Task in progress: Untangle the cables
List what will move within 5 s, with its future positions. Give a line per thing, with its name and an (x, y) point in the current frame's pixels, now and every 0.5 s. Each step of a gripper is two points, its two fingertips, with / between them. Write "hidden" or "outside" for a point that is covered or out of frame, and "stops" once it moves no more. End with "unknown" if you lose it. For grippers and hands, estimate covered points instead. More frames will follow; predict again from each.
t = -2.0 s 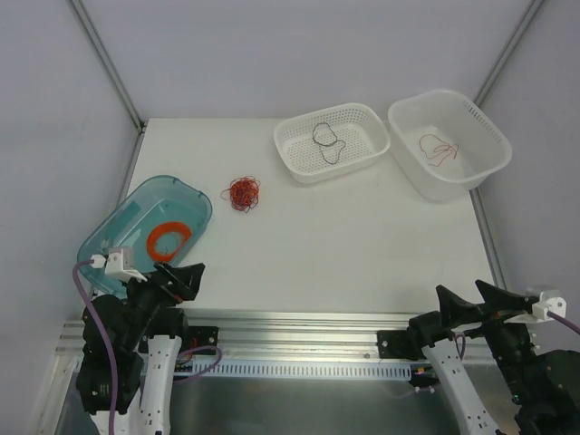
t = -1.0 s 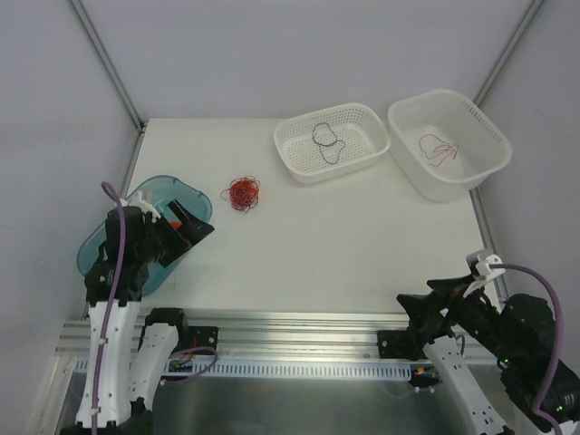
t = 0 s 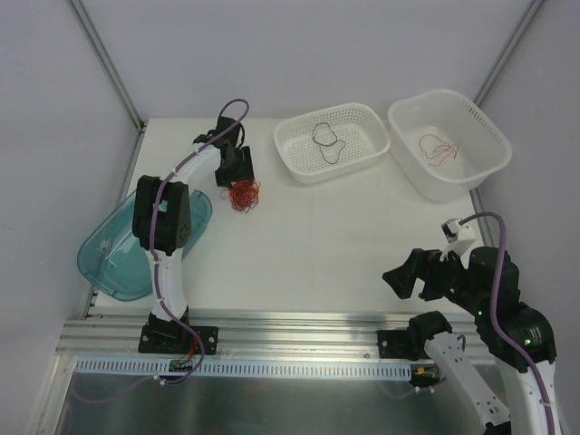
tangled bundle of cables: (244, 194) (270, 220) (283, 243) (297, 265) (303, 275) (303, 275) (303, 274) (302, 274) (302, 272) (303, 267) (293, 255)
thin orange cable: (244, 194) (271, 221) (285, 243) (299, 265) (304, 275) (304, 275) (304, 274) (304, 274) (304, 272) (305, 268) (307, 247)
robot's left gripper: (234, 186)/(252, 183) (268, 211)/(270, 211) (311, 260)/(313, 261) (292, 258)/(314, 271) (262, 273)/(286, 276) (262, 274)/(285, 274) (265, 276)/(287, 274) (271, 275)/(294, 274) (280, 270)/(304, 269) (284, 263)/(305, 262) (279, 254)/(292, 252)
robot's right gripper: (385, 274)/(413, 270) (383, 279)/(410, 276) (373, 288)/(397, 280) (359, 278)/(382, 273) (329, 270)/(342, 263) (304, 253)/(312, 247) (307, 258)/(315, 252) (310, 257)/(312, 256) (309, 251)/(309, 251) (311, 254)/(311, 254) (342, 215)/(342, 215)

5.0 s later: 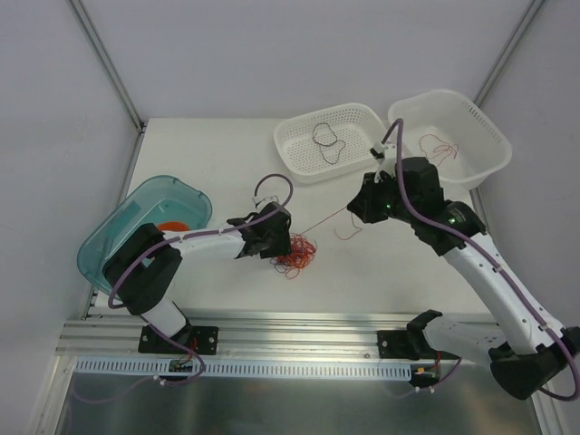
tangled bundle of cables: (293, 254) (283, 245) (271, 246) (273, 253) (274, 266) (275, 271) (275, 273) (275, 274) (275, 273) (278, 253) (285, 239)
thin orange cable: (307, 246) (321, 224) (290, 260) (289, 266) (288, 279) (289, 286) (289, 289) (289, 289) (289, 290) (290, 277) (293, 269)
robot's left gripper: (278, 252)/(290, 250) (270, 241)/(282, 239) (254, 243)/(267, 241) (260, 249)/(269, 251) (262, 260)/(270, 263) (265, 262)/(273, 266) (266, 262)/(274, 266) (267, 262)/(275, 266) (267, 262)/(274, 266) (257, 255)/(275, 263) (258, 244)/(280, 248)
robot's right gripper: (350, 205)/(350, 205) (392, 171)/(392, 171) (447, 128)/(447, 128) (330, 238)/(346, 232) (301, 243)/(314, 235) (282, 244)/(291, 237) (279, 253)/(286, 246) (276, 256)/(283, 248) (279, 254)/(279, 254) (282, 235)/(282, 235) (294, 238)/(294, 238)

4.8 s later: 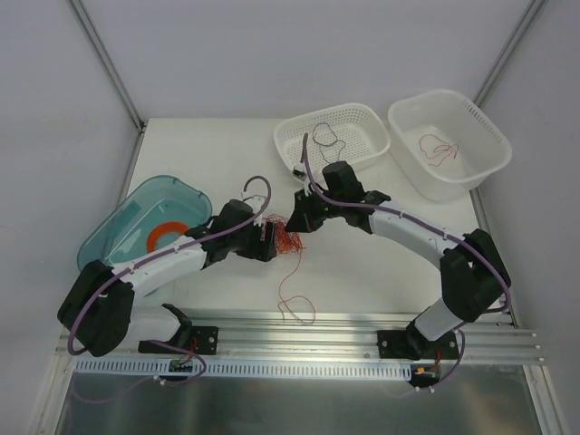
tangled bundle of cables: (281, 237) (290, 243) (295, 247) (296, 248) (294, 238) (277, 239) (262, 240) stops
thin orange cable: (291, 267) (295, 271) (297, 273) (299, 272) (309, 252) (341, 230) (365, 213) (331, 234) (320, 241) stops
robot's left gripper: (255, 247)/(276, 253) (258, 237)/(278, 239) (269, 229)/(286, 226) (279, 245)/(294, 243) (281, 239)/(283, 238) (248, 229)/(249, 229) (246, 238)/(258, 237) (268, 226)/(290, 235) (300, 229)/(316, 242) (317, 232)/(318, 233) (298, 240)/(299, 241)
robot's right gripper: (286, 229)/(286, 229) (300, 235)/(300, 235) (306, 234)/(306, 234) (309, 234)/(309, 234) (326, 209)/(326, 209) (397, 157)/(397, 157) (382, 172)/(382, 172) (341, 209)/(341, 209) (327, 209)/(327, 209) (325, 213)/(325, 213) (355, 211)/(355, 211)

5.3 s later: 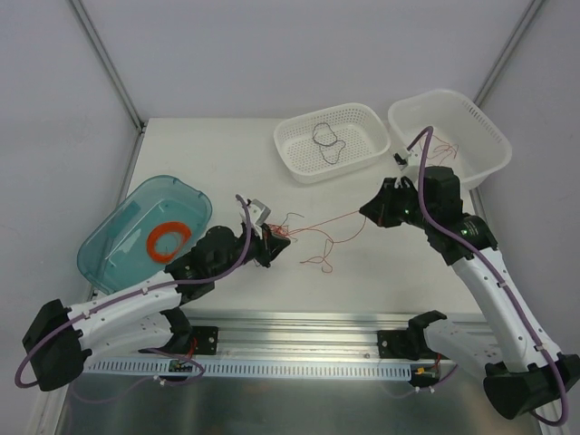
thin orange cable: (323, 240) (321, 231) (311, 213) (290, 197) (271, 164) (179, 167) (154, 204) (145, 220) (145, 220) (145, 220) hidden
robot's left gripper: (288, 238)/(288, 239) (276, 229)/(276, 229) (287, 195)/(288, 195) (293, 156)/(294, 156) (244, 135)/(246, 136) (155, 143)/(157, 143) (130, 193)/(131, 192) (130, 221)/(162, 203) (200, 216)/(229, 212) (249, 220)/(268, 230) (265, 227)/(266, 228)
robot's right gripper: (363, 208)/(363, 208) (367, 199)/(367, 199) (368, 202)/(370, 202) (359, 208)/(385, 203) (359, 216)/(385, 208) (356, 219)/(381, 211) (354, 221)/(379, 213) (347, 226)/(371, 217) (331, 234)/(353, 225) (325, 238)/(349, 230) (327, 240)/(351, 233)

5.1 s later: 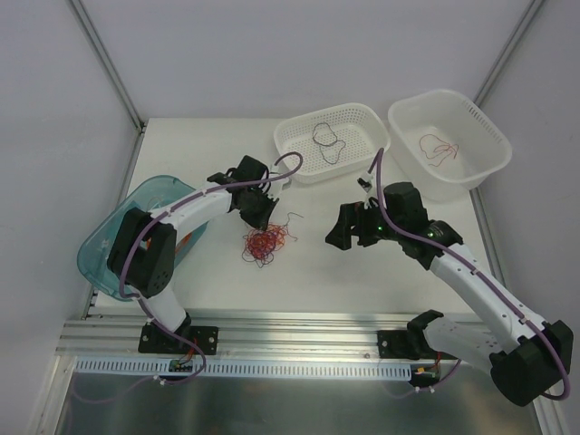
tangled bundle of cables: (265, 243) (277, 243) (291, 243) (315, 237) (343, 230) (324, 244) (316, 244) (316, 242) (317, 241) stops
robot's left gripper: (266, 228)/(267, 228) (287, 215)/(288, 215) (299, 219)/(300, 219) (288, 198)/(289, 198) (218, 156)/(219, 156) (188, 136)/(189, 136) (220, 199)/(221, 199) (228, 239)/(238, 240) (266, 229)/(281, 243) (290, 215)/(299, 235) (301, 230)/(303, 238)
robot's right gripper: (326, 239)/(350, 232) (321, 230)/(345, 229) (299, 236)/(322, 239) (305, 243)/(318, 247) (351, 234)/(361, 238) (373, 241)/(385, 248) (329, 229)/(354, 230) (321, 243)/(342, 242) (333, 240)/(333, 240) stops

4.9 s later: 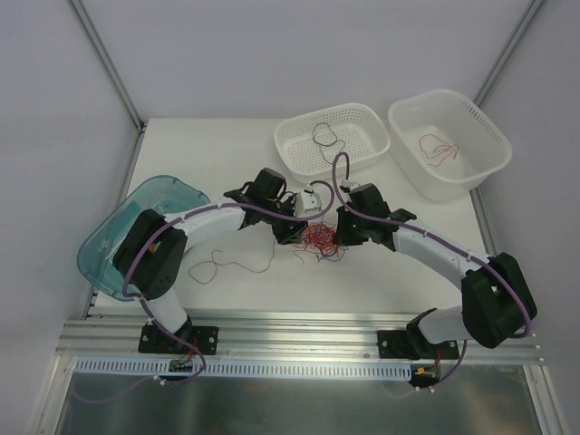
tangled bundle of cables: (320, 238) (320, 237) (334, 225) (337, 228) (340, 233) (343, 237) (344, 236) (358, 230) (396, 217) (402, 212) (399, 219)
robot's left gripper: (299, 226)/(303, 241) (302, 229)/(302, 230) (271, 181)/(271, 182) (230, 147)/(231, 148) (229, 178)/(230, 178) (264, 203)/(265, 204) (263, 201)/(264, 202) (228, 185)/(229, 185) (189, 160)/(190, 160) (164, 164)/(165, 164) (153, 148)/(154, 147)
robot's right gripper: (334, 241)/(334, 241) (338, 239)/(338, 239) (370, 239)/(370, 240) (388, 241)/(388, 241) (399, 243)/(400, 243) (353, 229)/(378, 232) (330, 234)/(352, 234) (364, 230)/(364, 230) (417, 223)/(417, 224) (430, 217)/(430, 217) (425, 220)/(425, 220)

